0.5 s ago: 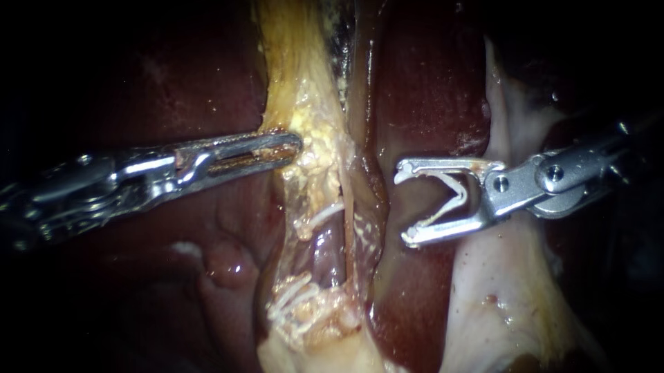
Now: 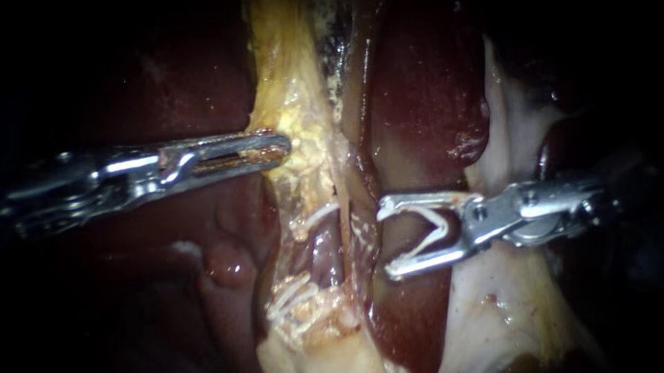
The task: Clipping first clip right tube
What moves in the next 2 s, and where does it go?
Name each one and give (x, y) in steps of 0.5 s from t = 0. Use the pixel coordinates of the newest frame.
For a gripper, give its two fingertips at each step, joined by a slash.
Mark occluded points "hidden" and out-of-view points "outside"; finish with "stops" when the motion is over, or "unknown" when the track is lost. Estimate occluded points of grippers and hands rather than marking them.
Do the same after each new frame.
white surgical clip: (415, 234) (373, 257) (348, 267) (343, 272) (336, 278)
yellowish gallbladder tissue: (297, 111) (274, 112) stops
left gripper: (289, 144)/(284, 157) (251, 145)/(245, 161) stops
right gripper: (381, 201)/(389, 274) (344, 228)/(352, 289) (317, 242)/(326, 298) (313, 252)/(321, 305) (306, 269)/(311, 290)

